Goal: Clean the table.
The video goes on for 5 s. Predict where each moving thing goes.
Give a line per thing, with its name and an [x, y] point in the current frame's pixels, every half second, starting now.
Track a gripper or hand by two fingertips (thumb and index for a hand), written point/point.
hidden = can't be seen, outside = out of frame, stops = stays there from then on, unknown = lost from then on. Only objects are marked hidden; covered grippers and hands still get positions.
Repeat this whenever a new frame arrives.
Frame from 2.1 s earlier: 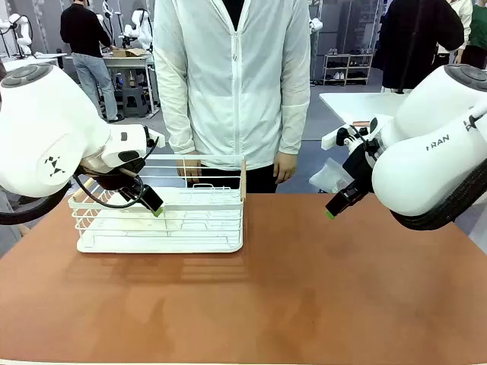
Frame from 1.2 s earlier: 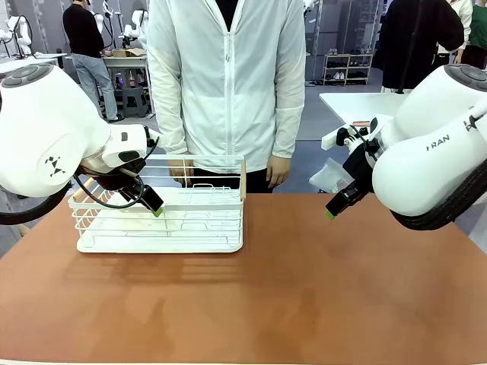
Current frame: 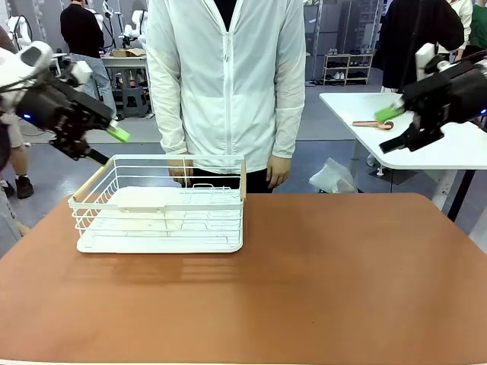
pink lint roller: [377, 123] [377, 123] [377, 123] [377, 123] [377, 123] [377, 123] [377, 123] [377, 123] [376, 117] [373, 102] [360, 103]
hand on the left: [192, 176]/[188, 186] [192, 176]/[188, 186] [193, 176]/[189, 186] [194, 177]/[190, 186] [195, 177]/[191, 186] [197, 179]/[192, 187] [211, 182]/[204, 189] [249, 174]/[243, 181] [283, 158]/[277, 165] [281, 151]/[276, 159] [258, 156]/[253, 163]
hand on the right: [267, 179]/[269, 188] [268, 179]/[270, 188] [269, 179]/[271, 188] [269, 179]/[271, 188] [269, 179]/[271, 187] [268, 171]/[269, 179] [282, 150]/[286, 157] [329, 128]/[337, 132] [364, 113]/[373, 111] [371, 95]/[377, 90] [360, 96]/[362, 94]
robot's left gripper: [125, 141]/[107, 163] [24, 104]/[20, 143] outside outside stops
robot's right gripper: [383, 149]/[380, 118] [452, 149]/[457, 103] outside outside stops

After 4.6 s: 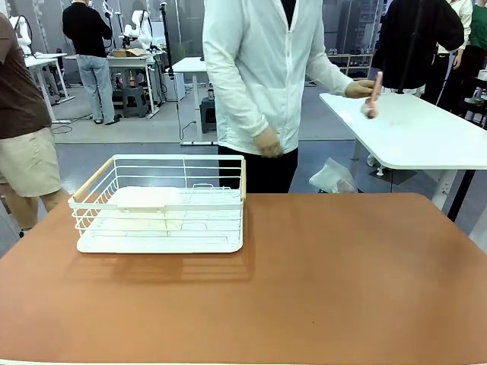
pink lint roller: [373, 99] [356, 104] [340, 109] [323, 114] [336, 121] [349, 129] [349, 131] [347, 130] [348, 130] stops
hand on the left: [281, 150]/[275, 157] [252, 157]/[248, 165] [223, 164]/[220, 172] [195, 172]/[192, 179] [198, 173]/[195, 181] [201, 175]/[198, 183] [196, 177]/[193, 184] [191, 178]/[188, 186] [188, 179]/[185, 188] stops
hand on the right: [373, 91]/[377, 85] [356, 97]/[358, 97] [340, 102]/[339, 108] [323, 107]/[320, 120] [337, 114]/[332, 127] [351, 121]/[345, 134] [352, 122]/[345, 136] [350, 121]/[343, 135] [351, 121]/[344, 136] stops
robot's right gripper: outside outside outside outside outside outside [451, 122]/[440, 74] [407, 127]/[397, 83] [390, 137]/[377, 94] [386, 143]/[372, 102] [378, 146]/[366, 111]

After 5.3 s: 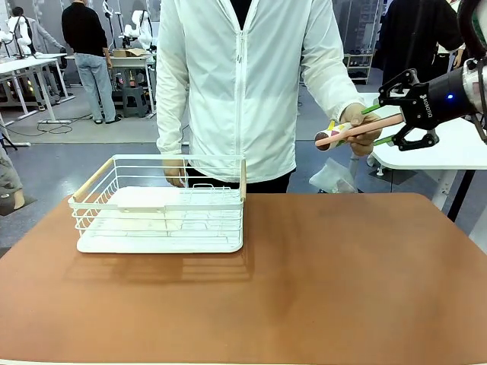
white wire dish rack: [161, 207] [161, 207] [161, 207] [161, 207] [161, 207] [161, 206] [167, 198] [198, 163] [230, 129] [232, 122] [228, 122]
pink lint roller: [351, 132] [351, 133] [352, 134] [352, 134] [352, 134] [352, 134] [352, 134] [352, 134] [352, 134] [336, 146] [316, 162]
hand on the left: [185, 179]/[182, 188] [185, 179]/[182, 188] [186, 179]/[182, 188] [186, 179]/[183, 188] [170, 178]/[166, 188] [108, 173]/[104, 187] [114, 166]/[119, 183] [145, 134]/[148, 154] [177, 102]/[178, 124] [180, 97]/[181, 119] [176, 98]/[178, 119]
hand on the right: [352, 124]/[345, 138] [355, 124]/[347, 140] [358, 125]/[349, 142] [338, 145]/[330, 160] [282, 179]/[281, 186] [253, 179]/[256, 196] [240, 175]/[248, 199] [268, 140]/[268, 162] [296, 104]/[289, 125] [296, 98]/[288, 118] [288, 98]/[281, 118]
robot's right gripper: [368, 134]/[366, 125] [368, 134]/[365, 125] [370, 133]/[367, 124] [370, 133]/[367, 124] [370, 133]/[367, 124] [370, 133]/[367, 124] [370, 133]/[367, 124] [370, 133]/[367, 124] [370, 133]/[367, 124] [352, 148]/[347, 140] [316, 169]/[312, 163]

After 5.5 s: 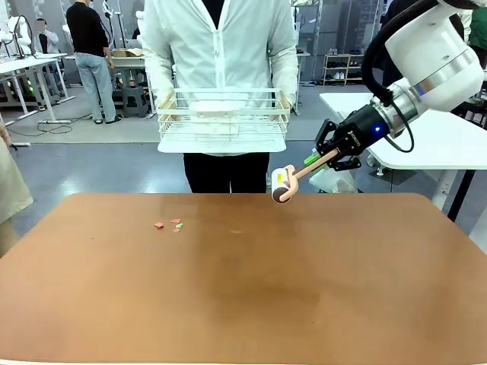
white wire dish rack: [223, 122] [226, 118] [235, 117] [240, 119] stops
pink lint roller: [295, 177] [284, 184] [258, 194] [239, 196] [222, 206] [213, 216] [197, 219] [175, 220] [159, 220] [163, 214] [182, 204]
red paper scrap: [176, 221] [176, 221] [176, 221] [176, 221] [176, 221] [176, 221] [176, 221] hidden [144, 211] [154, 205] [171, 195]
green paper scrap: [180, 226] [180, 226] [180, 226] [180, 226] [180, 226] [180, 226] [180, 226] hidden [142, 221] [153, 216] [173, 207]
hand on the left: [172, 99]/[175, 119] [174, 96]/[179, 115] [185, 93]/[189, 113] [190, 94]/[193, 114] stops
hand on the right: [281, 98]/[275, 119] [282, 94]/[274, 114] [293, 94]/[284, 114] [297, 96]/[288, 116] stops
robot's right gripper: [311, 171]/[306, 165] [301, 180]/[296, 174] [272, 186]/[267, 181] [248, 189]/[243, 184] [234, 200]/[229, 195] [229, 212]/[225, 208] [210, 214]/[205, 209] [184, 215]/[179, 210] [168, 215]/[162, 211] [166, 213]/[161, 208] [170, 189]/[165, 184]

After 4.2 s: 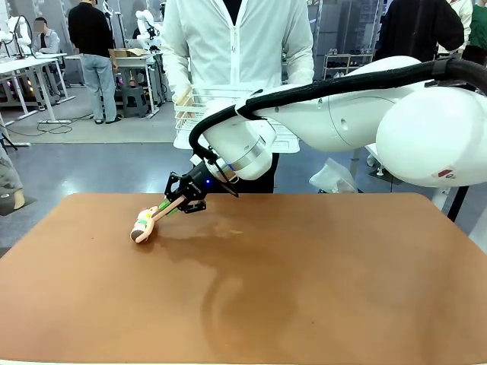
white wire dish rack: [238, 120] [238, 120] [238, 120] [237, 120] [237, 120] [237, 119] [235, 121] [232, 123] [230, 133] [242, 171] [240, 202]
pink lint roller: [152, 220] [171, 210] [190, 200] [226, 188] [332, 170] [388, 160] stops
red paper scrap: [144, 211] [161, 201] [178, 191] [212, 180] [315, 165] [369, 162] stops
green paper scrap: [142, 221] [161, 212] [181, 203] [218, 193] [325, 179] [382, 172] stops
small pink paper scrap: hidden hidden hidden [209, 197] [317, 185] [378, 183] stops
hand on the left: [188, 94]/[191, 116] [188, 95]/[191, 117] [187, 95]/[190, 117] [187, 95]/[190, 117] [187, 95]/[190, 117] [187, 94]/[190, 116] [184, 95]/[186, 118] [180, 97]/[183, 120] [174, 105]/[177, 127] [177, 140]/[173, 166] [169, 162]/[161, 185]
hand on the right: [295, 97]/[287, 117] [295, 97]/[287, 117] [295, 97]/[287, 117] [294, 97]/[287, 117] [294, 97]/[287, 118] [294, 95]/[286, 116] [292, 97]/[286, 118] [290, 99]/[285, 120] [289, 106]/[286, 127] [306, 138]/[312, 165] [312, 163]/[320, 190]
robot's right gripper: [166, 215]/[160, 211] [166, 204]/[161, 199] [178, 191]/[173, 186] [236, 181]/[230, 177] [343, 157]/[335, 155] [397, 143]/[387, 144] stops

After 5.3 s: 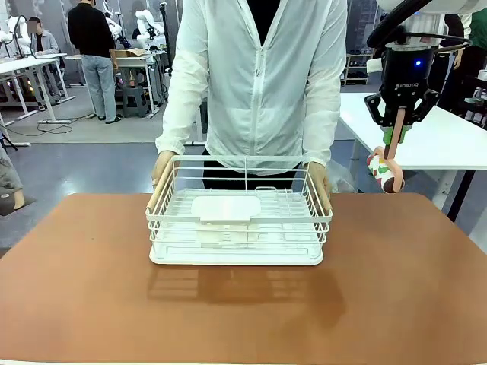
pink lint roller: [389, 159] [389, 159] [389, 159] [389, 159] [385, 157] [381, 157] [381, 163] [379, 168] [379, 178] [376, 195] [374, 207]
red paper scrap: hidden hidden hidden hidden hidden hidden [385, 182] [379, 186] [378, 195] [375, 209] [373, 219]
red paper scrap: [370, 160] [370, 160] [370, 160] [370, 160] [370, 160] hidden [395, 175] [392, 180] [392, 189] [389, 205] [387, 215]
small pink paper scrap: [379, 182] [379, 182] [379, 182] [379, 182] [379, 182] hidden [376, 176] [370, 178] [369, 187] [368, 203] [366, 214]
hand on the left: [167, 169]/[156, 188] [192, 174]/[188, 183] [206, 176]/[203, 185] [206, 174]/[202, 183] [201, 172]/[198, 181] [200, 172]/[197, 181] [197, 172]/[193, 181] [204, 173]/[200, 182] [202, 173]/[198, 182] [204, 174]/[200, 182] [206, 174]/[202, 182]
hand on the right: [312, 174]/[324, 198] [309, 176]/[312, 185] [301, 178]/[302, 188] [298, 174]/[298, 184] [285, 173]/[285, 182] [271, 175]/[273, 183] [277, 174]/[279, 182] [276, 175]/[279, 183] [279, 175]/[281, 184] stops
robot's right gripper: [398, 142]/[388, 142] [398, 142]/[388, 142] [398, 142]/[388, 142] [398, 142]/[388, 142] [394, 141]/[384, 141] [393, 142]/[384, 140] [390, 150]/[384, 146] [385, 154]/[382, 150] [385, 165]/[383, 161] [384, 187]/[382, 182] [381, 200]/[379, 195]

